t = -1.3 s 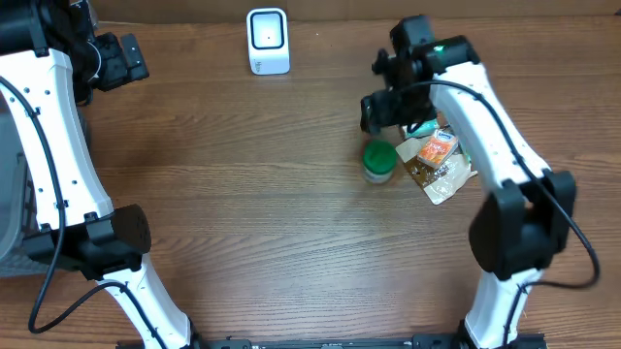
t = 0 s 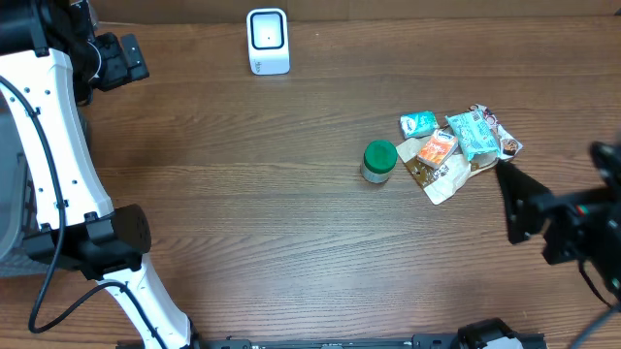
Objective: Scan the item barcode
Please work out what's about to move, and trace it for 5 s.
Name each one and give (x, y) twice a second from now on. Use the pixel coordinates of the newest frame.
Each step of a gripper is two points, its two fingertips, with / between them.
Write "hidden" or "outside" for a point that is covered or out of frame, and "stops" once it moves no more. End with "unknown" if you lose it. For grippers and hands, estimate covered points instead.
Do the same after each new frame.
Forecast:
robot's left gripper: (90, 90)/(144, 68) (90, 90)/(144, 68) (90, 90)/(144, 68) (90, 90)/(144, 68) (90, 90)/(144, 68) (90, 90)/(144, 68) (94, 131)/(151, 109) (100, 141)/(161, 131) (139, 195)/(197, 195) (148, 204)/(204, 205) (148, 204)/(204, 205)
robot's right gripper: (500, 162)/(583, 144) (505, 121)/(579, 121) (460, 182)/(518, 178) (438, 197)/(489, 191) stops

